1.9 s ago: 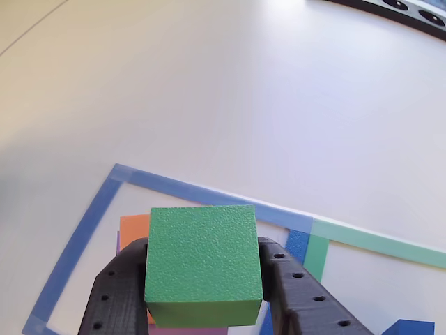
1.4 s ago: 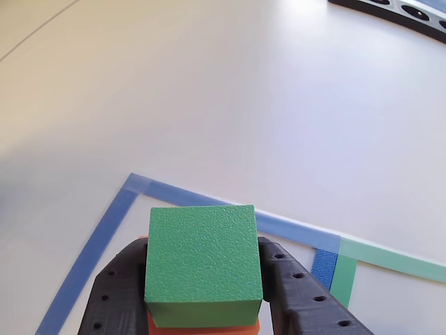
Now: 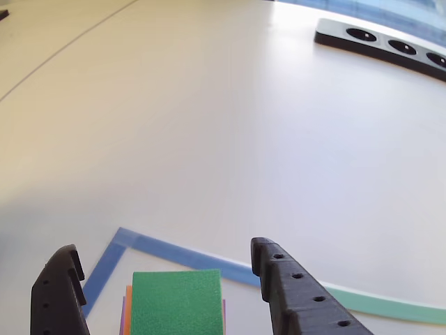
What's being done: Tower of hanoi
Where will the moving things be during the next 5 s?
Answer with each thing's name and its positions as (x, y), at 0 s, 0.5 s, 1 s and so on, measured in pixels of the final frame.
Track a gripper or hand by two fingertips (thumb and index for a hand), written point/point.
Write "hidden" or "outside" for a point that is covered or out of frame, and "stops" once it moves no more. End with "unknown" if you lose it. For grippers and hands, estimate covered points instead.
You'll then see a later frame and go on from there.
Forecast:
green block: (177, 314) (115, 281) (51, 105) hidden hidden hidden hidden hidden hidden hidden hidden
small blue cube: hidden hidden (189, 107) (121, 122) (120, 176) (118, 230) (124, 237) (138, 244) (172, 272) (188, 274) (197, 268)
orange block: (175, 327) (119, 287) (59, 114) (1, 150) hidden hidden hidden hidden hidden hidden hidden
purple block: (174, 333) (122, 292) (64, 121) (6, 159) hidden hidden hidden hidden hidden hidden hidden
black robot gripper: (71, 246)/(257, 239) (199, 241)/(257, 239) (220, 243)/(257, 239) (81, 245)/(257, 239) (43, 254)/(257, 239) (4, 264)/(257, 239) (4, 264)/(257, 239) (10, 261)/(257, 239) (29, 256)/(257, 239) (76, 246)/(257, 239) (119, 242)/(258, 239)

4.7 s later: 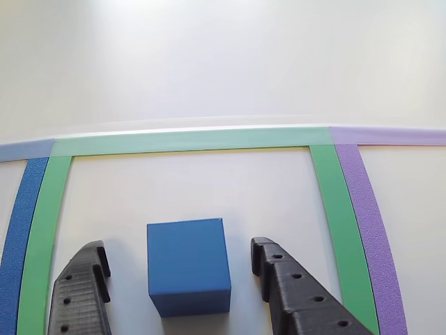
green block: hidden hidden hidden hidden hidden (95, 148) (149, 138) (174, 231) (177, 301) (174, 308) (198, 297)
small blue cube: (189, 267) (202, 269) (216, 272) stops
orange block: hidden hidden hidden hidden hidden (101, 155) (150, 146) (172, 240) (176, 313) (174, 320) (194, 308)
purple block: hidden hidden hidden hidden hidden (106, 160) (151, 153) (171, 249) hidden (174, 329) hidden
black robot gripper: (99, 242)/(257, 239) (133, 241)/(258, 239) (167, 240)/(260, 239) (174, 240)/(260, 239) stops

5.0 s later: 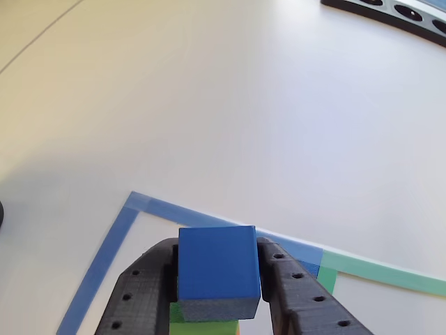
green block: (198, 297) (201, 301) (202, 297) hidden hidden hidden hidden (218, 334) hidden hidden hidden
small blue cube: (219, 272) (219, 275) (219, 271) (202, 275) (181, 281) (164, 286) hidden hidden hidden hidden hidden
orange block: (194, 308) hidden (195, 308) hidden hidden hidden hidden (214, 331) (93, 333) hidden hidden
purple block: hidden hidden (190, 319) (186, 318) (182, 316) (184, 319) (217, 332) (230, 326) (113, 325) hidden hidden
black robot gripper: (174, 240)/(260, 239) (164, 240)/(258, 239) (107, 242)/(257, 239) (132, 243)/(257, 239) (180, 243)/(257, 239) (219, 243)/(257, 239) stops

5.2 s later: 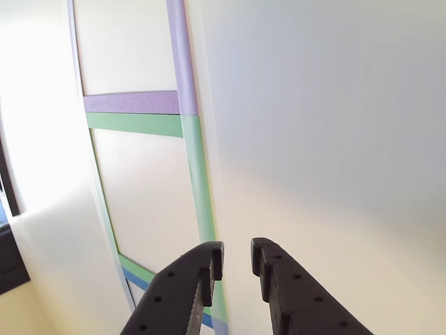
human hand with metal bracelet: outside outside outside outside outside outside outside outside outside (38, 334)/(64, 332) (101, 334)/(78, 334)

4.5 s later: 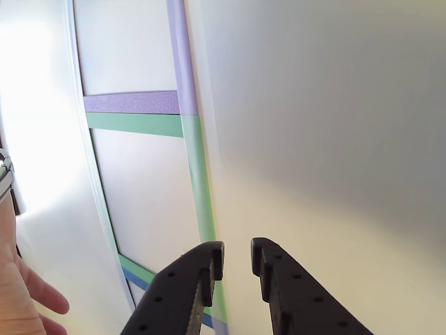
green block: hidden hidden hidden hidden (14, 48) (33, 15) stops
orange block: hidden hidden hidden hidden (43, 43) (72, 17) stops
purple block: hidden hidden hidden hidden (84, 45) (114, 21) stops
human hand with metal bracelet: (38, 334)/(64, 332) (101, 334)/(78, 334) (134, 334)/(84, 334) (99, 183)/(59, 178) (68, 31)/(38, 21) outside outside outside outside outside outside

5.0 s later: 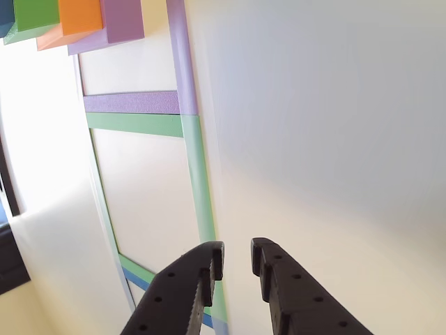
green block: (33, 15) (33, 15) (33, 15) (33, 15) (33, 15) (139, 37) (271, 64) (403, 91) (376, 269) (245, 250) (168, 228)
small blue cube: (4, 15) (4, 15) (4, 15) (4, 15) (4, 15) (114, 31) (252, 51) (390, 70) (379, 251) (246, 233) (165, 212)
orange block: (72, 17) (72, 17) (72, 17) (72, 17) (72, 17) (168, 43) (288, 75) (407, 107) (369, 278) (240, 260) (167, 240)
purple block: (114, 21) (114, 21) (114, 21) (114, 21) (114, 21) (199, 50) (305, 86) (411, 122) (363, 288) (236, 269) (167, 251)
black robot gripper: (219, 243)/(257, 239) (219, 243)/(257, 239) (219, 243)/(257, 239) (219, 243)/(257, 239) (219, 243)/(257, 239) (219, 243)/(257, 239) (219, 243)/(257, 239) (219, 243)/(257, 239) (222, 243)/(257, 239) (203, 241)/(257, 239) (154, 240)/(257, 239)

